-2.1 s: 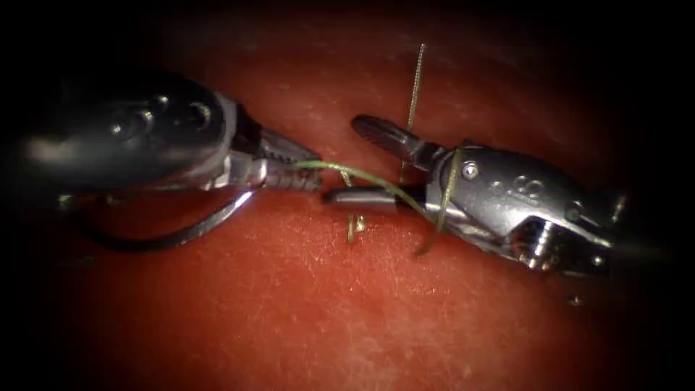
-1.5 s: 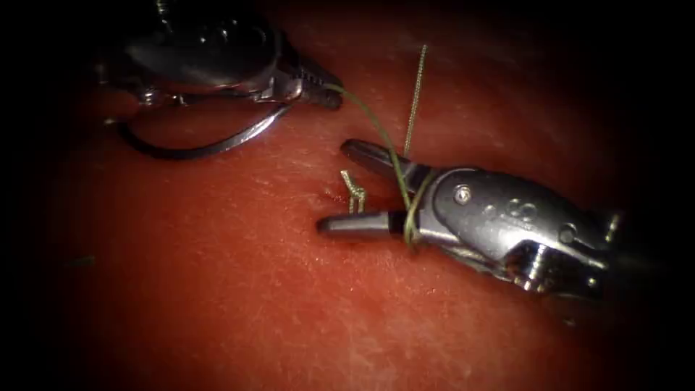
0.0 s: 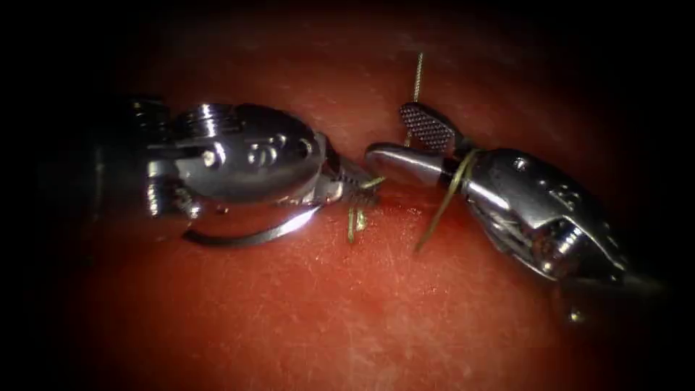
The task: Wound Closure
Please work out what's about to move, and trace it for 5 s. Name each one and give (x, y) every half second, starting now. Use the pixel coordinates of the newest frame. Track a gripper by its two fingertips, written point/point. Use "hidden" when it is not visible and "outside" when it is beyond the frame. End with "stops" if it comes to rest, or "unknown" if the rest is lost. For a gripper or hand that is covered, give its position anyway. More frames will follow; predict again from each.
curved metal needle: (261, 230) (284, 202) (282, 189) (274, 179) (267, 172) hidden hidden hidden hidden hidden hidden
green suture thread: (428, 168) (438, 155) (434, 150) (427, 148) (420, 145) (416, 139) (412, 138) (409, 147) (413, 150) (418, 154) (413, 174)
left gripper: (379, 185)/(376, 201) (410, 157)/(406, 171) (407, 144)/(403, 158) (396, 135)/(393, 149) (388, 128)/(384, 141) outside outside outside outside outside outside
right gripper: (403, 109)/(367, 151) (429, 89)/(396, 118) (422, 81)/(396, 103) (406, 77)/(389, 92) (393, 88)/(383, 98) (391, 161)/(383, 171) (389, 226)/(381, 235) (389, 265)/(380, 275) (400, 277)/(391, 287) (394, 289)/(384, 300) (392, 281)/(342, 345)

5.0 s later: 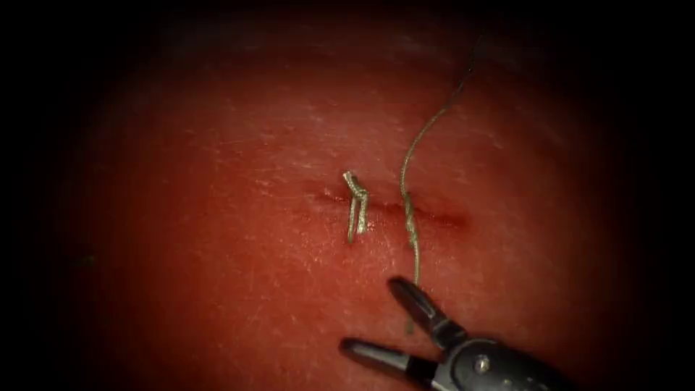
curved metal needle: hidden (193, 45) (193, 167) (233, 213) (233, 190) (232, 167) (217, 172) (208, 174) (202, 178) (178, 238) hidden
green suture thread: (413, 174) (426, 162) (432, 184) (442, 203) (435, 196) (429, 190) (413, 196) (410, 203) (408, 206) (400, 206) (394, 217)
left gripper: outside outside (338, 100)/(336, 116) (369, 155)/(365, 171) (364, 140)/(361, 154) (359, 125)/(356, 138) (341, 129)/(337, 143) (331, 133)/(328, 147) (325, 135)/(322, 149) (302, 191)/(298, 207) outside
right gripper: (392, 281)/(342, 345) (398, 234)/(351, 296) (390, 140)/(382, 150) (402, 125)/(398, 136) (400, 178)/(406, 196) (397, 231)/(415, 255) (399, 253)/(439, 289) (390, 279)/(435, 312) (391, 305)/(413, 321) (402, 267)/(410, 275) (406, 219)/(414, 228)

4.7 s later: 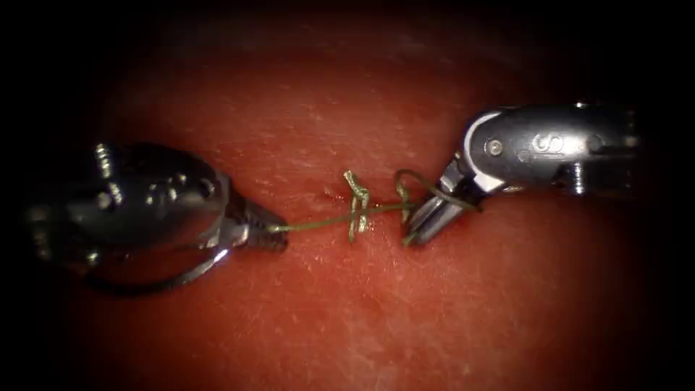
curved metal needle: (163, 277) hidden hidden hidden hidden (92, 293) (108, 194) (118, 165) (149, 161) (220, 155) (248, 165)
green suture thread: (396, 206) (393, 223) (389, 240) (386, 257) (383, 210) (381, 162) (381, 105) (388, 92) (404, 94) (433, 103) (430, 122)
left gripper: (288, 227)/(285, 245) outside outside outside outside (263, 214)/(260, 245) (246, 120)/(242, 144) (253, 92)/(251, 113) (288, 91)/(286, 110) (356, 96)/(354, 112) (375, 112)/(373, 127)
right gripper: (407, 235)/(415, 242) (405, 209)/(413, 218) (404, 184)/(412, 194) (402, 159)/(410, 169) (458, 133)/(458, 176) (513, 107)/(506, 183) (453, 98)/(446, 109) (457, 79)/(451, 90) (413, 61)/(409, 72) (380, 70)/(376, 81) (374, 82)/(370, 93)

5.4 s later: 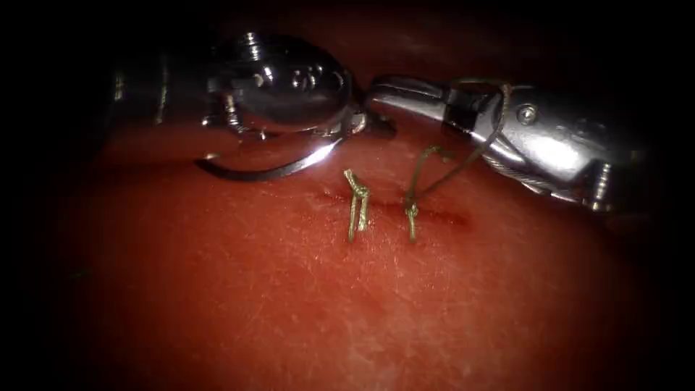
curved metal needle: (274, 166) (295, 220) (278, 232) (274, 233) (270, 233) (260, 222) (233, 166) (220, 106) (255, 48) hidden hidden
green suture thread: (445, 152) (432, 160) (440, 182) (432, 184) (424, 186) (415, 186) (402, 174) (397, 159) (420, 134) (417, 142) (408, 154)
left gripper: (395, 123)/(392, 135) (419, 172)/(415, 188) (409, 178)/(405, 195) (401, 180)/(397, 197) (394, 182)/(389, 199) (382, 172)/(377, 189) (357, 114)/(353, 128) (344, 54)/(340, 66) (369, 1)/(365, 11) outside outside
right gripper: (374, 80)/(369, 93) (390, 38)/(338, 75) (424, 116)/(378, 133) (412, 121)/(380, 133) (400, 125)/(383, 134) (393, 136)/(387, 144) (394, 166)/(388, 176) (397, 196)/(390, 207) (406, 231)/(400, 240) (425, 262)/(419, 270) (429, 282)/(422, 291)

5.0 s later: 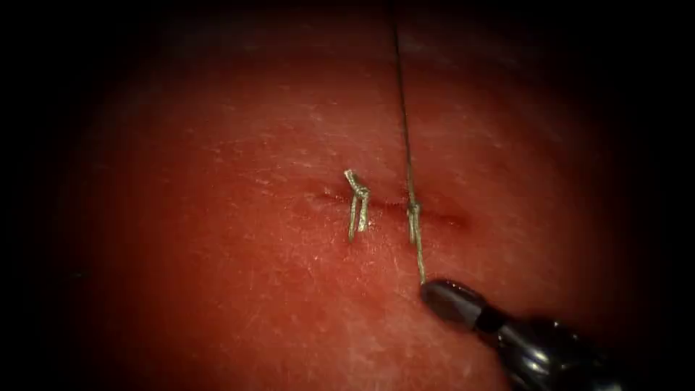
curved metal needle: hidden hidden hidden hidden hidden hidden hidden hidden (223, 15) (283, 38) (328, 55)
green suture thread: (408, 154) (412, 162) (414, 173) (415, 168) (417, 165) (419, 163) (419, 163) (414, 228) stops
right gripper: (429, 282)/(422, 291) (437, 286)/(424, 305) (459, 260)/(425, 320) (444, 169)/(409, 225) (417, 118)/(380, 168) (384, 106)/(346, 155) (363, 106)/(325, 154) (350, 128)/(342, 138) (441, 113)/(403, 171) (423, 149)/(385, 209) (418, 172)/(381, 236)

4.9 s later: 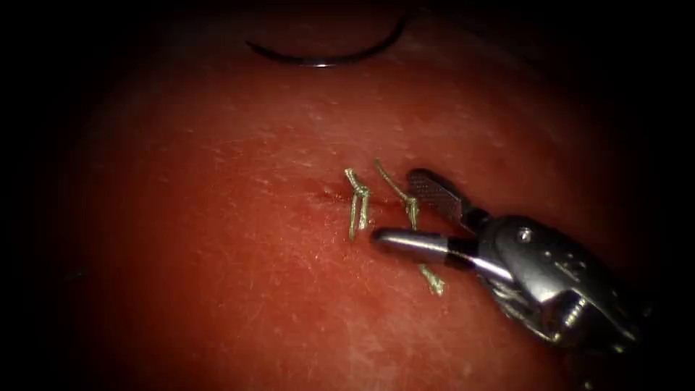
green suture thread: (414, 226) (414, 226) (414, 226) (413, 224) (410, 217) (408, 211) (405, 205) (405, 203) (407, 203) hidden (401, 198)
left gripper: outside (379, 13)/(350, 22) (406, 160)/(381, 206) (424, 259)/(404, 324) (423, 240)/(409, 286) (422, 222)/(414, 248) (412, 200)/(408, 214) (398, 183)/(394, 197) (413, 183)/(408, 196) (415, 181)/(410, 194) (389, 159)/(386, 174)
right gripper: (409, 175)/(372, 238) (443, 164)/(406, 230) (499, 153)/(465, 218) (533, 147)/(502, 213) (519, 151)/(491, 222) (505, 156)/(481, 231) (462, 156)/(440, 236) (383, 152)/(360, 234) (352, 155)/(323, 229) (345, 151)/(314, 222) (367, 133)/(336, 211)

